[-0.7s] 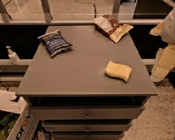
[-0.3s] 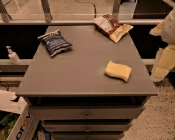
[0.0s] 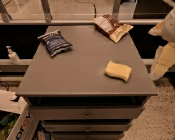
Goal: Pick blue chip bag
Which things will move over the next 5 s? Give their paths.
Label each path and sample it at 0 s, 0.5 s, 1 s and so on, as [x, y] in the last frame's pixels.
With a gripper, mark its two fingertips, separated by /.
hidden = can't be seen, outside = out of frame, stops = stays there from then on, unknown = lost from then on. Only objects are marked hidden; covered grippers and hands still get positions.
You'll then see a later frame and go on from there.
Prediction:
robot gripper: [153, 78]/[149, 33] [142, 74]/[140, 33] [127, 70]/[129, 32] [115, 68]/[119, 28] [110, 71]/[114, 29] [105, 76]/[108, 33] [91, 80]/[94, 42] [76, 77]/[82, 44] [63, 72]/[73, 42] [55, 68]/[68, 39] [56, 65]/[69, 37]

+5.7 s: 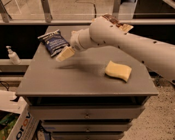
blue chip bag: [55, 43] [55, 43] [54, 43] [54, 41] [56, 39] [58, 38] [59, 38] [54, 37] [51, 33] [52, 26] [53, 19]
robot gripper: [58, 60]/[72, 33] [56, 58]/[72, 34] [54, 55]/[71, 35] [54, 51]/[68, 37] [58, 45]/[64, 40] [59, 45]/[63, 41] [59, 45]/[62, 41] [56, 41]/[59, 37] [54, 35]/[57, 31] [57, 28]/[60, 23] [59, 20]/[62, 15]

